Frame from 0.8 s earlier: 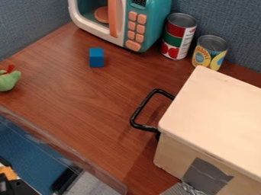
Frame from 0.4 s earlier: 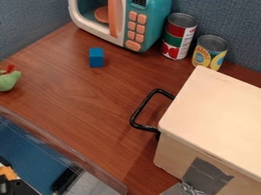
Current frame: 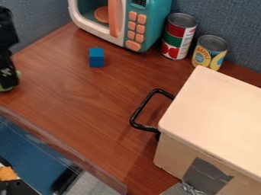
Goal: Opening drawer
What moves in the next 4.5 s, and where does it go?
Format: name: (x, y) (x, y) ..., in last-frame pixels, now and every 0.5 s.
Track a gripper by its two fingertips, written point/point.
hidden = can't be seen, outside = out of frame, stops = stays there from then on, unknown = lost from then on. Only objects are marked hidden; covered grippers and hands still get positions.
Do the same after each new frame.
wooden drawer with red front and black handle: (202, 134) (202, 134) (202, 134) (202, 134) (202, 134) (202, 134) (201, 133) (171, 117) (150, 107) (147, 105)
black robot gripper: (0, 79)/(10, 87) (36, 93)/(52, 103) (70, 101)/(90, 110) (104, 107)/(126, 115) (123, 116)/(146, 123) (134, 122)/(148, 125) (136, 122)/(144, 124) (108, 108)/(115, 111) (89, 99)/(96, 102) (85, 97)/(92, 99)

